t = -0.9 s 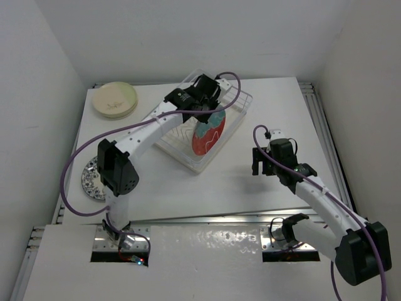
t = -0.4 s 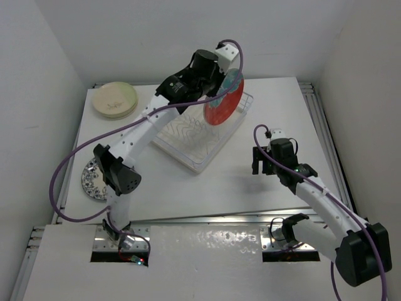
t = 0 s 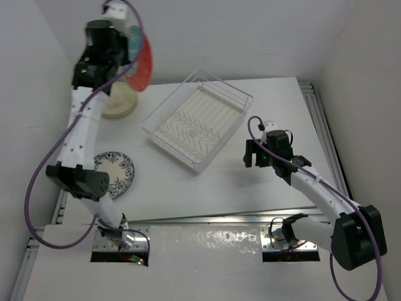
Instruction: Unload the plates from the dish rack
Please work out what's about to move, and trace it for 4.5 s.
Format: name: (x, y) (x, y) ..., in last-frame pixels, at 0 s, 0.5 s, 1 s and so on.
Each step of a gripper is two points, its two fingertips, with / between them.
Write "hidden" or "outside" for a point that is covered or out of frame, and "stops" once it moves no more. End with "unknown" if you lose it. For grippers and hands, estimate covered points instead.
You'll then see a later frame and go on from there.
red and teal floral plate: (138, 59) (94, 114) (95, 153) (100, 169) (105, 171) (112, 174) (115, 176) stops
robot's left gripper: (123, 48)/(123, 49) (57, 108)/(58, 107) (80, 144)/(80, 144) (87, 158)/(87, 158) (88, 160)/(94, 160) (91, 169)/(101, 170) (89, 161)/(99, 163) (48, 122)/(69, 122) (2, 123)/(32, 119) outside/(29, 125)
robot's right gripper: (245, 158)/(262, 156) (233, 157)/(248, 153) (232, 158)/(247, 155) (233, 160)/(247, 156) (233, 159)/(247, 155) (232, 155)/(247, 152) (232, 154)/(247, 152) (252, 137)/(274, 137) (292, 130)/(317, 136) (288, 131)/(313, 136)

